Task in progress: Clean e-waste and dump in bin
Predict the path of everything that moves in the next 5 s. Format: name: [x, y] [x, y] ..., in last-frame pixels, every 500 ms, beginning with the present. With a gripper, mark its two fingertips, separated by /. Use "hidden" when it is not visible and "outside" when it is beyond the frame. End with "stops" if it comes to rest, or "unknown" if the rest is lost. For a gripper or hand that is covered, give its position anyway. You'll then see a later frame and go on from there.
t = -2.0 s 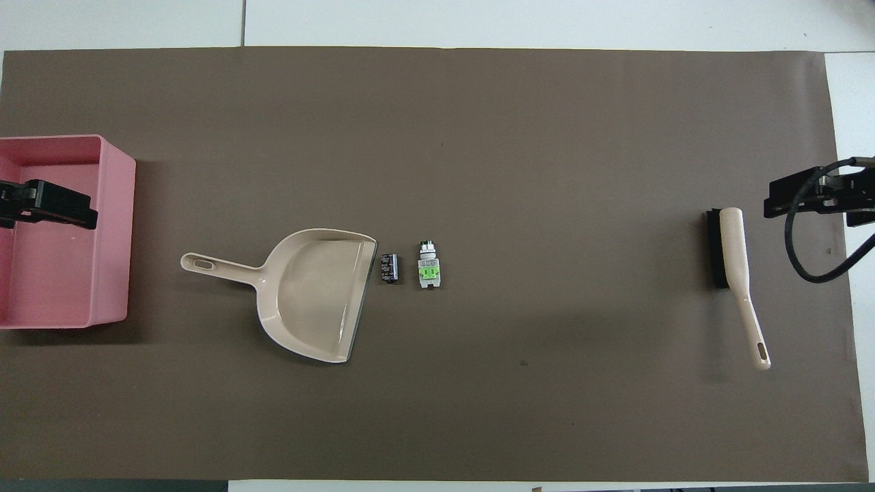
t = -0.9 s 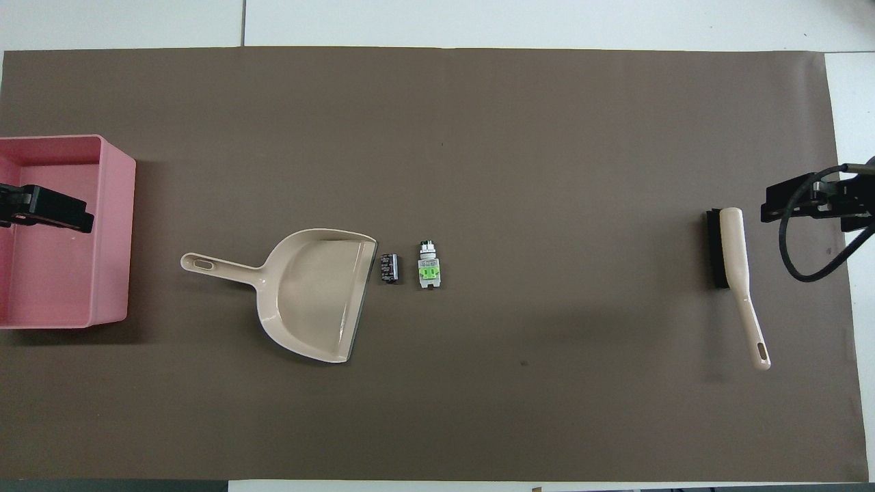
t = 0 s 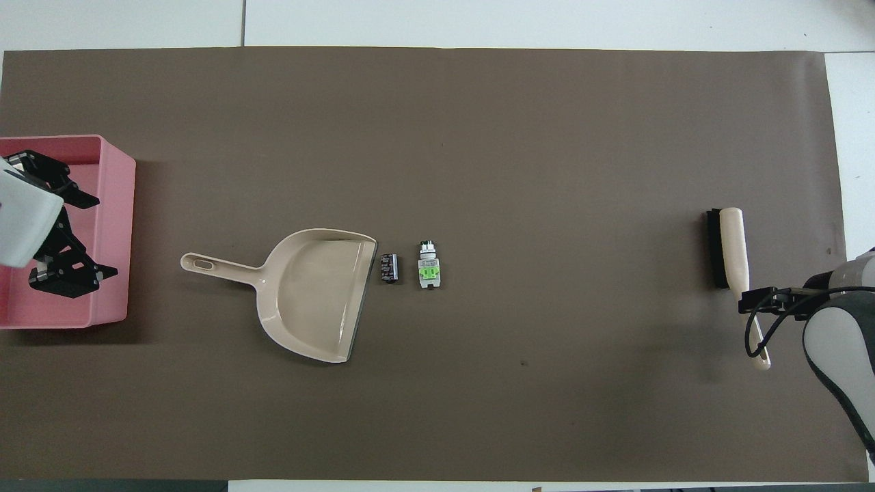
beige dustpan: [301, 291] [301, 291] [301, 291] [301, 291] [301, 286] [295, 274] [283, 271] [292, 274] [299, 277] [305, 279] [305, 281]
beige hand brush with black bristles: [736, 277] [736, 277] [736, 277] [736, 277] [736, 277] [721, 273] [635, 277] [534, 298] [481, 286] [432, 302] [370, 317]
small black electronic component: [390, 268] [390, 268] [390, 268] [390, 268] [390, 268] [390, 268] [390, 268] [390, 268] [390, 268] [377, 266] [331, 258]
white and green push-button switch: [429, 265] [429, 265] [429, 265] [429, 265] [429, 265] [429, 265] [429, 265] [429, 265] [429, 265] [410, 271] [342, 289]
robot's left gripper: [105, 272]/[91, 207] [167, 285]/[169, 226] [214, 300]/[214, 250] [224, 294]/[224, 247] [228, 286]/[229, 257] [224, 283]/[225, 265] [206, 276]/[208, 258] [213, 277]/[215, 259] [228, 281]/[229, 263] [231, 286]/[233, 268] [231, 288]/[232, 270]
robot's right gripper: [795, 314]/[742, 308] [779, 325]/[730, 318] [771, 319]/[726, 313] [762, 319]/[722, 314] [745, 317]/[731, 316] [741, 310]/[728, 308] [647, 316]/[632, 317] [545, 349]/[530, 351] [499, 324]/[485, 326] [456, 340]/[442, 343] [383, 363]/[369, 365]

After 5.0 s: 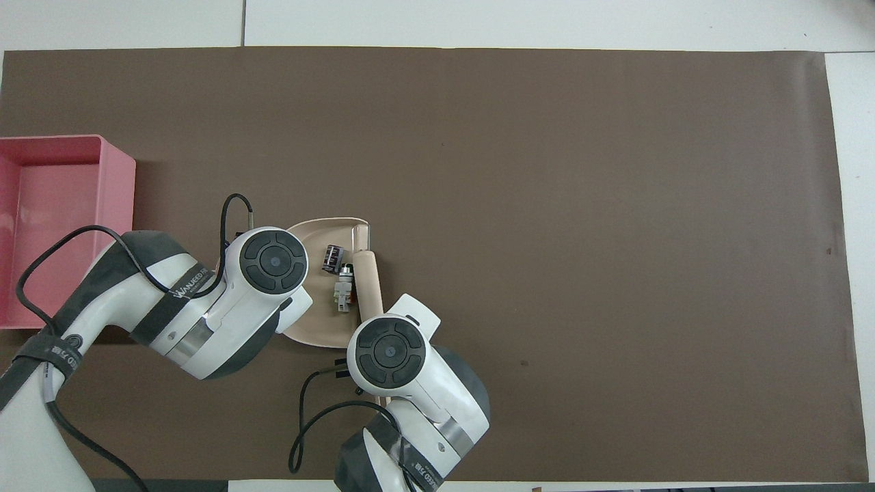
beige dustpan: [305, 282] [306, 280] [300, 277] [236, 254] [155, 238] [47, 234] [0, 238] [0, 239] hidden hidden [56, 235]
beige hand brush with black bristles: [372, 317] [336, 325] [373, 325] [524, 270] [647, 246] [728, 250] [730, 261] stops
small black electronic component: [332, 258] [301, 249] [296, 247] [232, 224] [150, 206] [45, 205] hidden [8, 241] hidden [86, 261] hidden
white and green push-button switch: [343, 288] [314, 294] [313, 291] [248, 271] [166, 257] [68, 257] hidden hidden [71, 280] [70, 280] hidden
robot's left gripper: [231, 288]/[232, 270] [233, 285]/[234, 267] [231, 280]/[232, 262] [163, 258]/[165, 238] [64, 244]/[66, 223] outside outside outside outside outside outside
robot's right gripper: [386, 362]/[372, 364] [344, 367]/[330, 368] [383, 368]/[367, 368] [535, 305]/[519, 303] [663, 278]/[647, 278] [750, 287]/[735, 289] [745, 299]/[731, 300] [740, 302]/[726, 303] [751, 298]/[719, 300] [781, 235]/[723, 242] [830, 212]/[757, 208]

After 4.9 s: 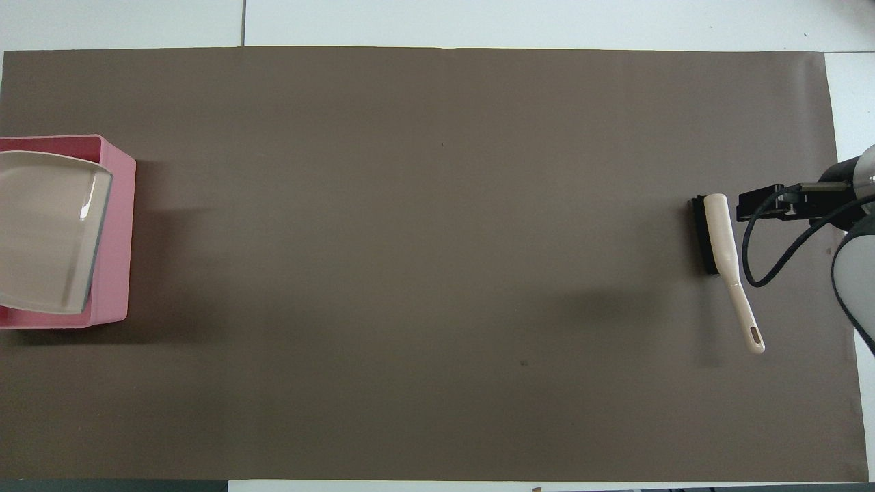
beige dustpan: [25, 231] [187, 254] [253, 260] [304, 263] [325, 264] stops
robot's left gripper: outside [104, 251]/[107, 230] [212, 268]/[214, 249] [241, 270]/[241, 251] [259, 271]/[260, 254] [227, 280]/[219, 237] [156, 288]/[108, 250] [124, 274]/[61, 268] [46, 224]/outside [29, 211]/outside [49, 214]/outside
robot's right gripper: [813, 215]/[744, 212] [866, 210]/[786, 205] [858, 219]/[777, 215] [861, 226]/[780, 217] [857, 230]/[776, 221] [855, 227]/[773, 220] [864, 224]/[782, 219] stops

